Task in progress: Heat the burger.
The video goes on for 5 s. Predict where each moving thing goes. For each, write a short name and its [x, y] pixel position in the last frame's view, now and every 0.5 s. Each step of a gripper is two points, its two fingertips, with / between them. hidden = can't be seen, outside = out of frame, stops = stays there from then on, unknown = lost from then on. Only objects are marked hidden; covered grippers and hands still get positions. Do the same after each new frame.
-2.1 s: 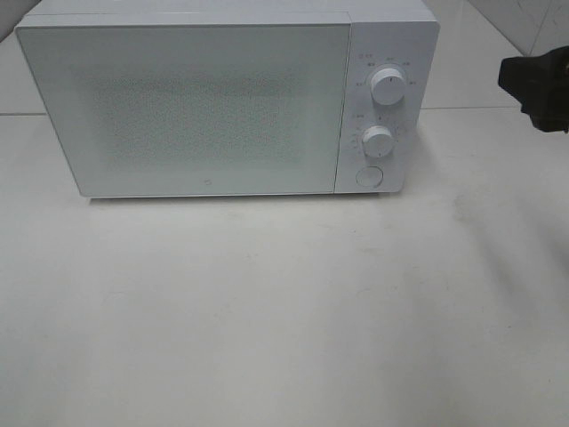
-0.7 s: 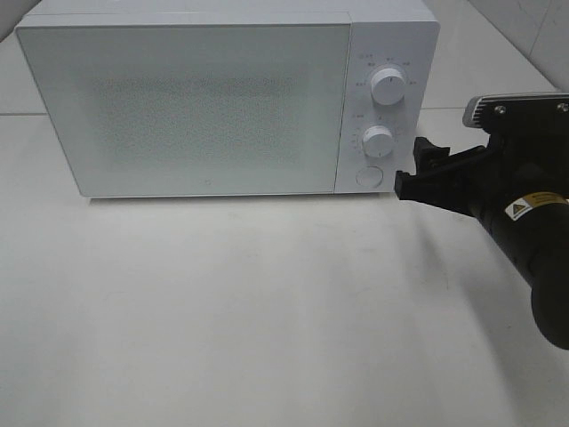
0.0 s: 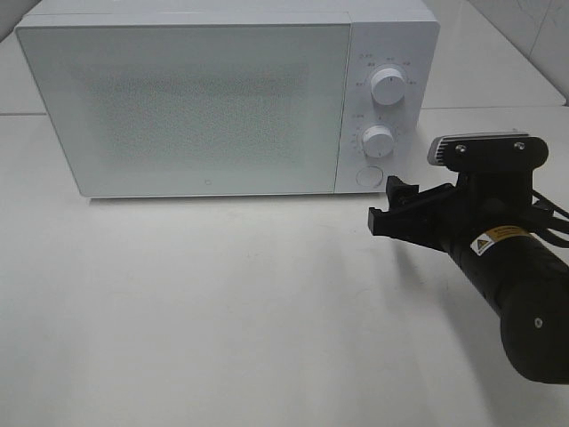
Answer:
white microwave door: [196, 110] [196, 110] [196, 110] [196, 110] [196, 110] [196, 110] [196, 110] [196, 110] [180, 132] [154, 169] [140, 186]
right gripper: [389, 181]/[397, 181] [401, 171]/[406, 166] [416, 180]/[417, 172] [410, 185]/[411, 178] [396, 183]/[396, 176] [382, 181]/[382, 174] [372, 179]/[372, 173] [368, 178]/[368, 172] stops

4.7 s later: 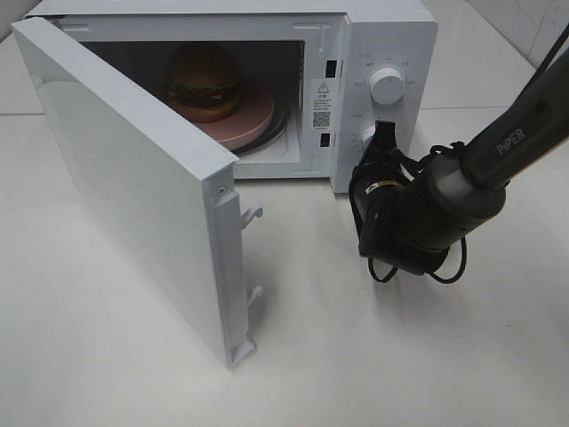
right gripper: [365, 177]/[365, 171] [367, 177]/[367, 171] [366, 191]/[366, 185] [356, 226]/[360, 223] [358, 254]/[365, 252] [381, 256]/[392, 249] [396, 245]/[400, 219] [382, 229]/[373, 178] [347, 216]/[340, 160] [314, 184]/[308, 131] [279, 169]/[273, 119]

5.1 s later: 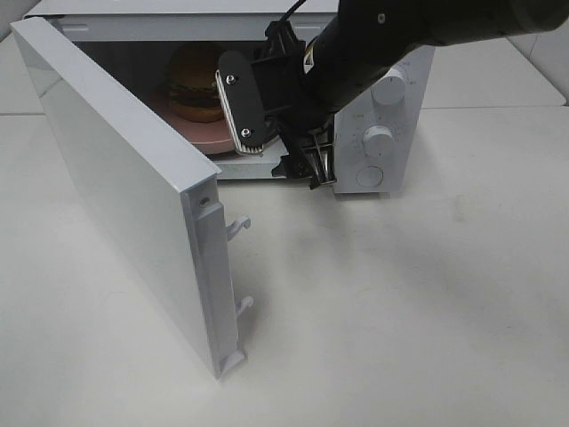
burger: [204, 82] [204, 82] [204, 82] [204, 82] [204, 82] [205, 82] [207, 82] [215, 80] [219, 82] [210, 85] [199, 87]
right gripper: [272, 172]/[266, 120] [252, 173]/[246, 123] [242, 175]/[236, 125] [237, 166]/[232, 120] [231, 157]/[228, 116] [228, 152]/[226, 120] [226, 151]/[224, 130] [232, 147]/[231, 133] [239, 146]/[237, 136] [244, 148]/[242, 138] [249, 149]/[247, 139]

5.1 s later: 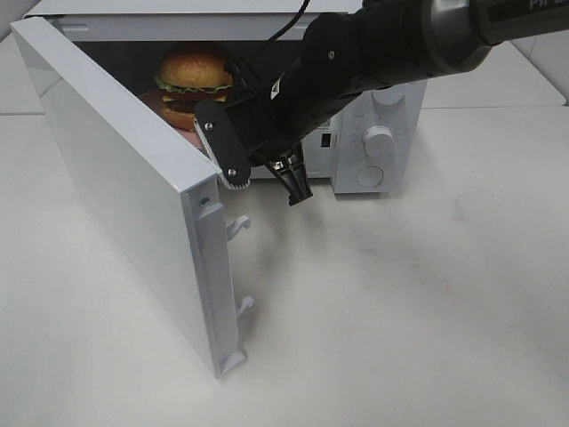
pink plate: [205, 118] [219, 126] [236, 144] [258, 176] [285, 197] [338, 211] [407, 203] [506, 186] [554, 177] [567, 156] hidden
burger: [196, 88] [213, 90] [227, 102] [247, 129] [272, 147] [324, 156] [388, 136] [491, 118] [551, 115] hidden hidden
right gripper: [251, 149]/[248, 140] [268, 157]/[265, 147] [288, 175]/[284, 164] [313, 210]/[310, 198] [349, 237]/[344, 225] [405, 272]/[395, 256] [469, 277]/[457, 255] [557, 271]/[547, 243] outside outside outside

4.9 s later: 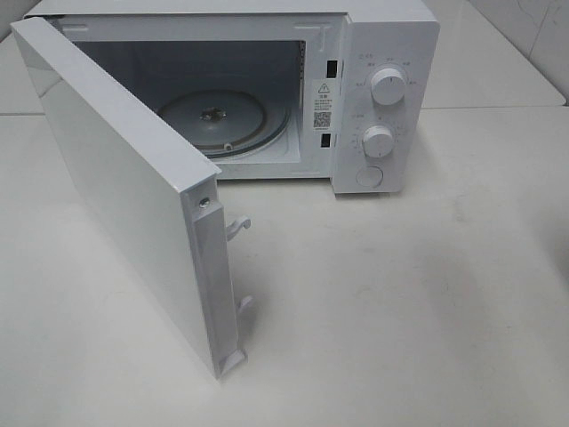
right gripper: outside outside [567, 298]/[567, 280] [567, 316]/[567, 298] [567, 329]/[567, 311] [550, 333]/[567, 309] [535, 334]/[562, 306] [534, 318]/[561, 292] outside outside outside

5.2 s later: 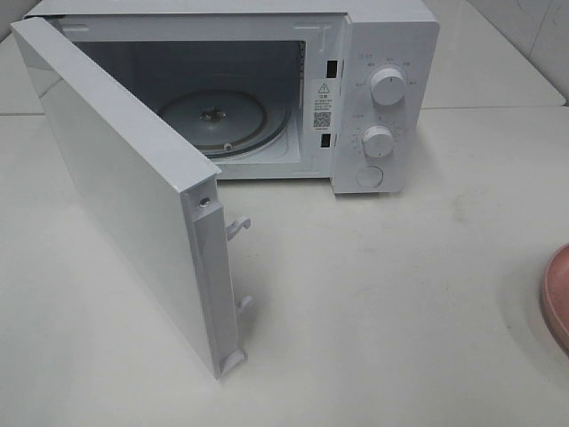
white microwave door: [137, 189] [137, 189] [137, 189] [137, 189] [137, 189] [137, 189] [137, 189] [137, 189] [137, 189] [137, 189] [152, 172]
left gripper: outside outside outside outside outside outside outside outside outside [28, 122]/[34, 132] [85, 117]/[91, 126]

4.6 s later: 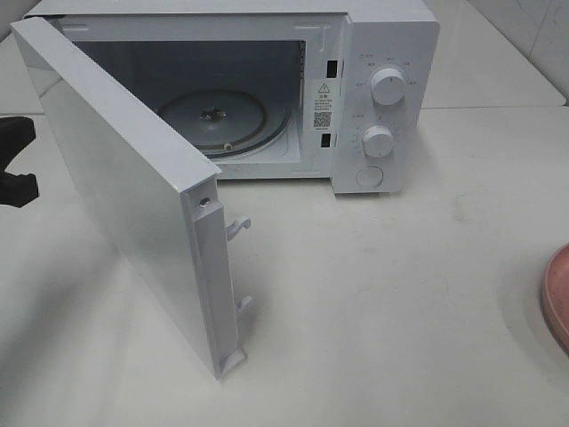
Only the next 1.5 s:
white microwave door: [137, 189] [156, 168] [175, 148] [194, 127]
left gripper: [28, 122]/[34, 132] [99, 116]/[105, 125] [170, 111]/[177, 119] [242, 105]/[248, 112]

